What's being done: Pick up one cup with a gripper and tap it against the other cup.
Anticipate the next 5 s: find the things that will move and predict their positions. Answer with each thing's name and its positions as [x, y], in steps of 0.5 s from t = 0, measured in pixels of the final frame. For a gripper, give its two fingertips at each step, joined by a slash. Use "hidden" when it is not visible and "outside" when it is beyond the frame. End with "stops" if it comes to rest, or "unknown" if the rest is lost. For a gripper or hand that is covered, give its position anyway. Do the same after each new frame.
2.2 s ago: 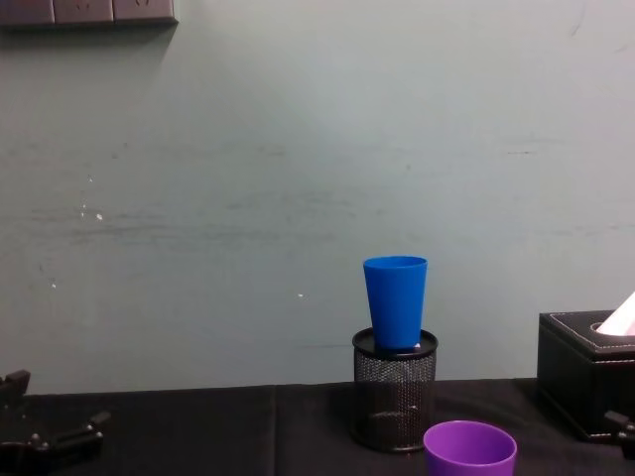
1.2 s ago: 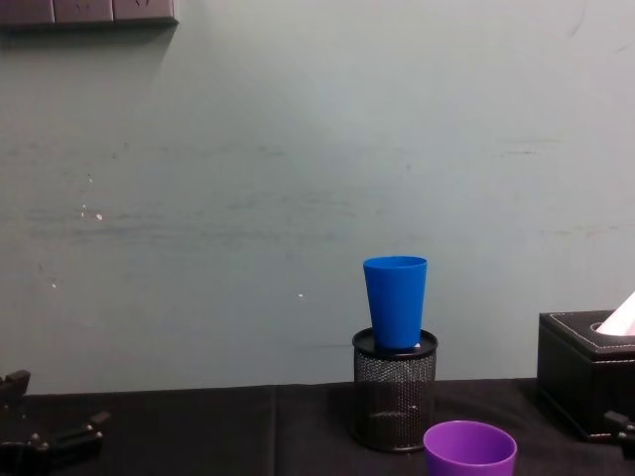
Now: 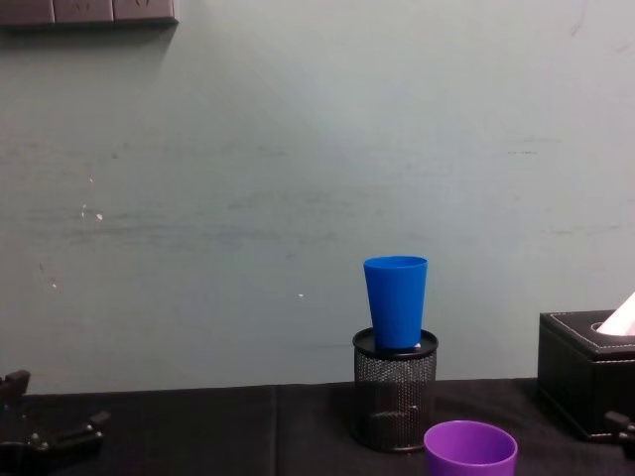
purple plastic cup: [469, 474] [469, 474] [469, 474] [469, 474] [469, 433] [468, 392] [469, 363] stops
robot's right gripper: [612, 422]/outside [611, 470]/outside outside/[578, 448] outside/[506, 449] outside/[482, 445] [431, 400]/[478, 373] [428, 354]/[474, 325] stops

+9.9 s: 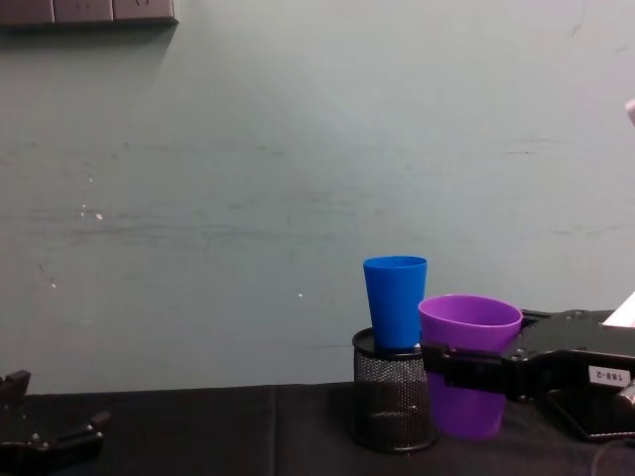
purple plastic cup: [468, 364] [468, 364] [468, 364] [468, 364] [464, 350] [447, 324] [420, 324] [416, 323] [416, 321] [419, 315] [419, 315]
robot's right gripper: [427, 355]/[473, 325] [427, 355]/[473, 325] [427, 355]/[473, 325] [427, 355]/[473, 325] [424, 343]/[469, 314] [413, 311]/[454, 293] [386, 314]/[429, 299] [380, 311]/[423, 297] [384, 309]/[426, 295] stops

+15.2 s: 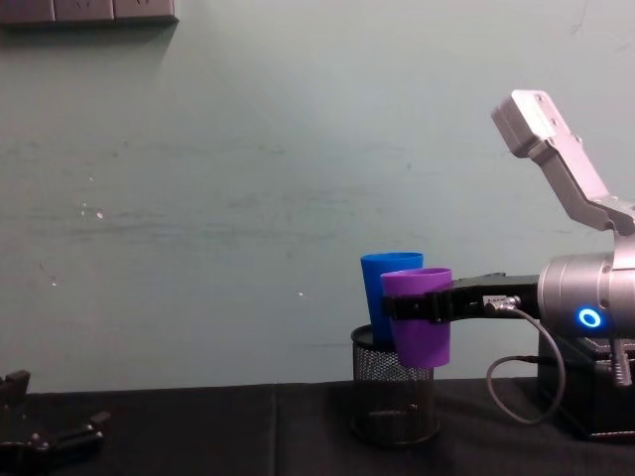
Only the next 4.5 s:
purple plastic cup: [419, 315] [419, 315] [419, 315] [420, 316] [434, 339] [464, 408] [463, 453] [467, 470] [471, 473] [472, 474]
robot's right gripper: [386, 305]/[428, 291] [386, 305]/[428, 291] [386, 305]/[428, 291] [386, 305]/[428, 291] [390, 319]/[435, 300] [423, 402]/[471, 376] [425, 450]/[475, 420] outside/[477, 442] [432, 402]/[504, 370] [513, 350]/[592, 324]

